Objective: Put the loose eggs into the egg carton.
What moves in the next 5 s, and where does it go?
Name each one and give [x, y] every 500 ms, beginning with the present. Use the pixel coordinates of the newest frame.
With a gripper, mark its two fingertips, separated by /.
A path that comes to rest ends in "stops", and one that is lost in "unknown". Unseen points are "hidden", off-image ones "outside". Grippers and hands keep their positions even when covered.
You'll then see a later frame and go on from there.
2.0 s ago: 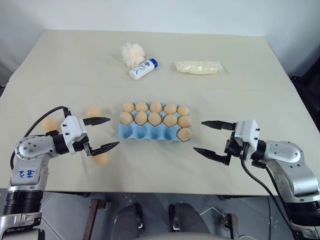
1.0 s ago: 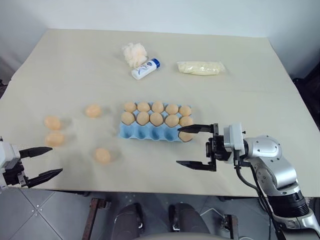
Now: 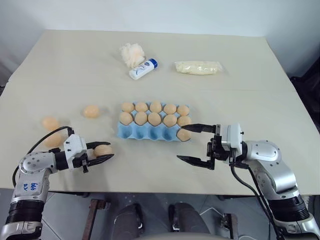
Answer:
brown egg: [103, 151] [135, 141] [174, 129] stops
brown egg: [91, 112] [94, 110] [98, 109] [98, 109] [98, 109] [99, 109] [97, 109] [105, 111] [139, 119] [158, 127] [158, 130]
brown egg: [53, 140] [56, 137] [59, 134] [60, 134] [61, 134] [62, 134] hidden [59, 134] stops
brown egg: [50, 124] [53, 121] [57, 119] [57, 119] [58, 118] [58, 118] [56, 119] stops
left gripper: [111, 143]/[114, 155] [144, 134]/[147, 145] [182, 122]/[184, 135] [137, 126]/[147, 137] [92, 129]/[111, 139] [70, 115]/[94, 123] [91, 96]/[111, 102] [103, 104]/[119, 110] [145, 112]/[151, 124] [165, 116]/[170, 131] [131, 110]/[142, 131]
right gripper: [181, 127]/[177, 156] [190, 128]/[183, 156] [200, 130]/[190, 155] [194, 128]/[185, 153] [188, 126]/[181, 152] [185, 124]/[178, 151] [187, 123]/[178, 148] [189, 122]/[179, 147] stops

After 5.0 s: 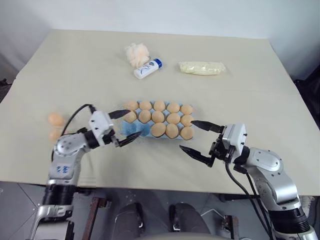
brown egg: [58, 134] [54, 131] [54, 129] [54, 127] [53, 127] [57, 126] [88, 123] [137, 119] [142, 127] [141, 128] [143, 128]
brown egg: [56, 119] [55, 118] [56, 117] [54, 109] [44, 107] [39, 107] [41, 107] [46, 106] [44, 104] [42, 106] [45, 104]
left gripper: [131, 110]/[142, 131] [82, 134]/[102, 144] [49, 142]/[75, 146] [43, 119]/[69, 119] [44, 113]/[70, 110] [44, 120]/[68, 117] [84, 116]/[98, 117] [145, 109]/[150, 119] [149, 115]/[156, 129] [114, 107]/[129, 127] [41, 122]/[66, 124]
right gripper: [190, 122]/[179, 145] [186, 122]/[177, 147] [184, 122]/[177, 147] [184, 121]/[177, 146] [187, 122]/[178, 146] [187, 122]/[178, 146] [188, 121]/[178, 145] [190, 121]/[179, 143] [202, 125]/[190, 146] [191, 125]/[182, 151] [180, 123]/[173, 151]

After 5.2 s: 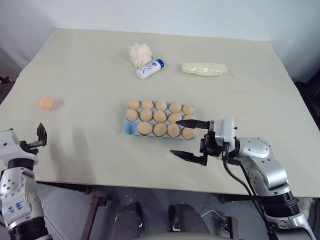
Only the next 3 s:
brown egg: [46, 103] [44, 103] [42, 104] [43, 103] [46, 96] [101, 110] [123, 123]
left gripper: [11, 128]/[41, 123] [17, 109]/[45, 105] [25, 98]/[52, 96] [28, 100]/[51, 99] [37, 97]/[50, 95] [96, 108]/[105, 115] [119, 116]/[127, 130]
right gripper: [175, 122]/[170, 151] [177, 123]/[170, 149] [179, 123]/[172, 149] [180, 122]/[172, 148] [181, 122]/[173, 148] [188, 123]/[179, 148] [190, 122]/[180, 147]

